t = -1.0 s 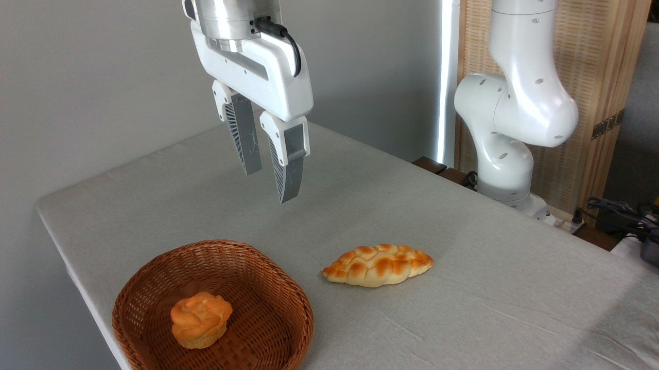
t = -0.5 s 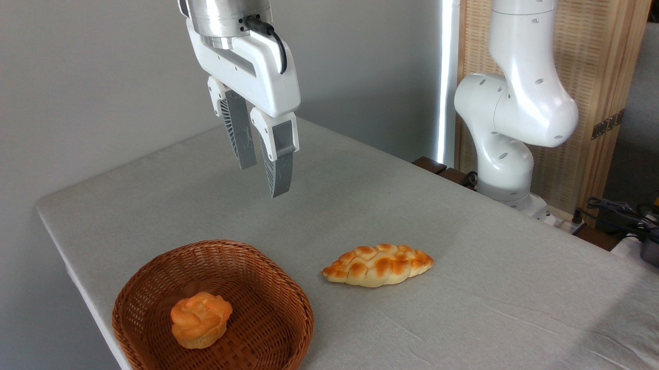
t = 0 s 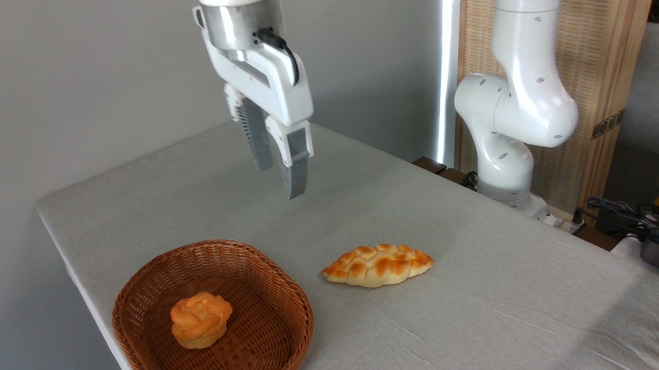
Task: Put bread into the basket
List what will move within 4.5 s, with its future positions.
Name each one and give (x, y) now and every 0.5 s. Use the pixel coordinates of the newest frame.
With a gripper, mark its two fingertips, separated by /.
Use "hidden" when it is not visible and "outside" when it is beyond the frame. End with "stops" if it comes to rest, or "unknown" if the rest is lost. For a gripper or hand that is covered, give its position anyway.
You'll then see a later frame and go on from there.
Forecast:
long braided bread loaf: (378, 265) (378, 265) (378, 265) (377, 267) (373, 265) (354, 264) (282, 270) (210, 275) (214, 324) (219, 329)
robot gripper with gray fingers: (265, 170)/(297, 197) (327, 218)/(347, 244) (356, 249)/(373, 274) (365, 259)/(379, 279) (364, 257)/(374, 275) (347, 256)/(356, 271) (280, 261)/(287, 277) (212, 265)/(218, 283) (216, 273)/(231, 306) (204, 254)/(231, 286)

